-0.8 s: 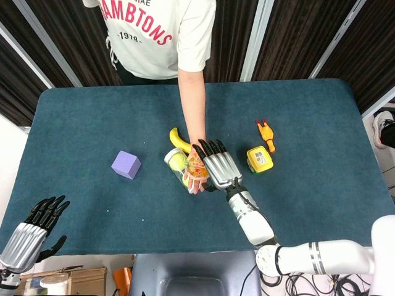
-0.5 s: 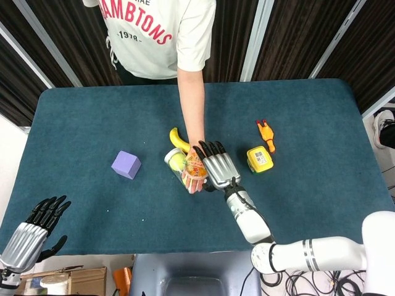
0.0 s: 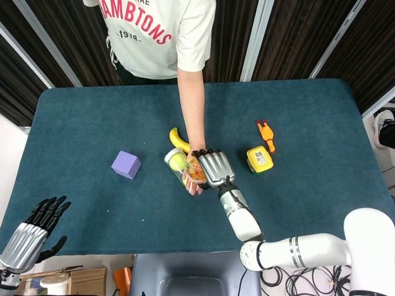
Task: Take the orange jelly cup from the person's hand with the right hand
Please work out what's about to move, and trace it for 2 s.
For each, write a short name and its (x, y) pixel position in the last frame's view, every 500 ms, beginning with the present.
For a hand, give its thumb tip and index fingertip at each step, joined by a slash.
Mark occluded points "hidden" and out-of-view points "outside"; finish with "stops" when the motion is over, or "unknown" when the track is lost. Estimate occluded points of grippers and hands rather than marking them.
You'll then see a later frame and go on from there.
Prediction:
orange jelly cup: (197, 170) (202, 167) (236, 189) (263, 206) (265, 206)
right robot hand: (201, 186)/(193, 154) (207, 184)/(198, 149) (236, 206)/(227, 171) (267, 224)/(259, 188) (297, 224)/(295, 184)
person's hand: (216, 175)/(200, 194) (219, 172)/(201, 191) (220, 169)/(201, 186) (221, 165)/(202, 182) (225, 162)/(206, 179)

